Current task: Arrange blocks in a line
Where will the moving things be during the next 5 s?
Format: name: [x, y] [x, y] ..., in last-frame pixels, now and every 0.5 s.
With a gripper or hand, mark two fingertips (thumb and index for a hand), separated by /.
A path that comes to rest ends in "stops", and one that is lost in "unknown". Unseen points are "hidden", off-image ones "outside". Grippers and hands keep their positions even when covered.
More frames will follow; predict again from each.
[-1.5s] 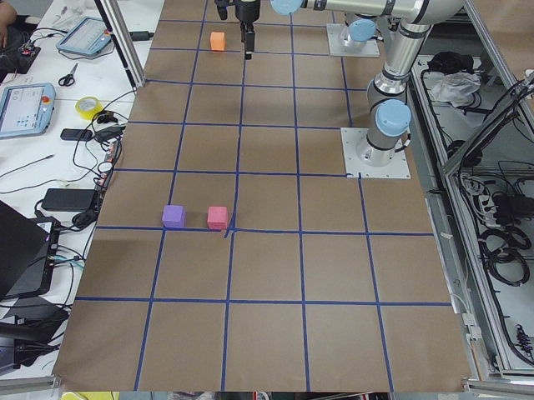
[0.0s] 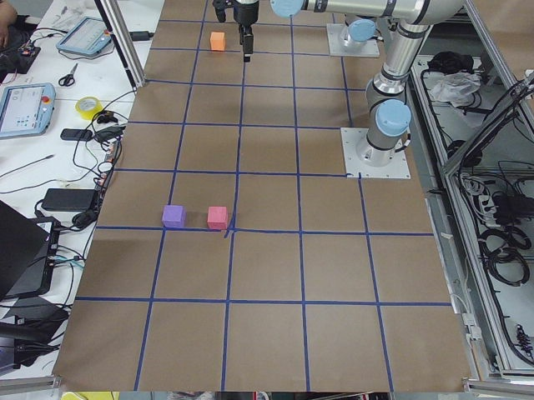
orange block: [218, 41] [218, 41] [218, 41] [218, 41] [218, 41] [215, 40] [214, 46] [217, 62] [220, 78] [221, 82] [221, 84]
robot's right gripper: outside outside [211, 16]/[213, 5] [211, 37]/[213, 26] [214, 45]/[216, 34] [216, 47]/[217, 40] [210, 51]/[212, 44] [216, 73]/[217, 66] [219, 85]/[220, 78] [220, 90]/[221, 82] [217, 85]/[219, 73]

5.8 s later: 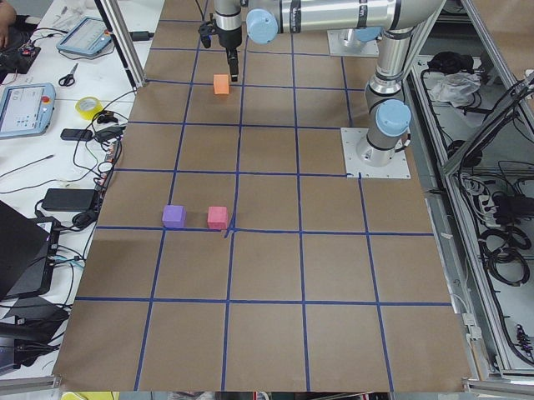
orange block: [221, 84] [221, 84] [221, 84] [221, 84] [221, 84] [220, 84] [216, 87] [197, 107] [184, 142] [180, 170] [184, 193]
robot's left gripper: [234, 82]/[231, 67] [213, 91]/[214, 75] [212, 84]/[216, 69] [215, 87]/[219, 73] [218, 93]/[221, 79] [219, 94]/[220, 83] [211, 96]/[212, 88] [190, 124]/[189, 115] [177, 153]/[178, 143] [171, 182]/[173, 171] [180, 209]/[181, 197]
robot's right gripper: [221, 8]/outside outside outside outside outside outside outside outside stops

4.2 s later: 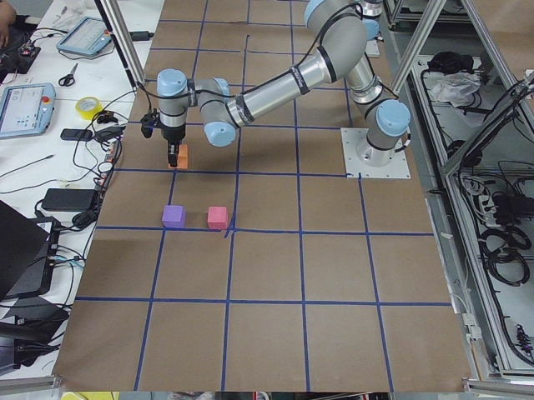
orange block: [178, 157] [182, 180] [186, 203] [190, 208] [194, 213] [194, 215] stops
human hand: [7, 42]/[3, 47] [7, 42]/[3, 47] [7, 42]/[3, 47] [7, 42]/[3, 47] [7, 42]/[3, 47] [7, 42]/[3, 47] [7, 42]/[3, 47] [12, 40]/[7, 46] [21, 36]/[16, 44] [30, 31]/[25, 41] [34, 29]/[29, 39]
robot's left gripper: [174, 166]/[175, 155] [173, 195]/[175, 183] [184, 215]/[185, 202] [191, 218]/[193, 205] [191, 222]/[193, 209] [191, 224]/[194, 212] [188, 225]/[191, 213] [189, 225]/[191, 213] [187, 227]/[191, 205] [198, 199]/[202, 177] [231, 150]/[233, 128]

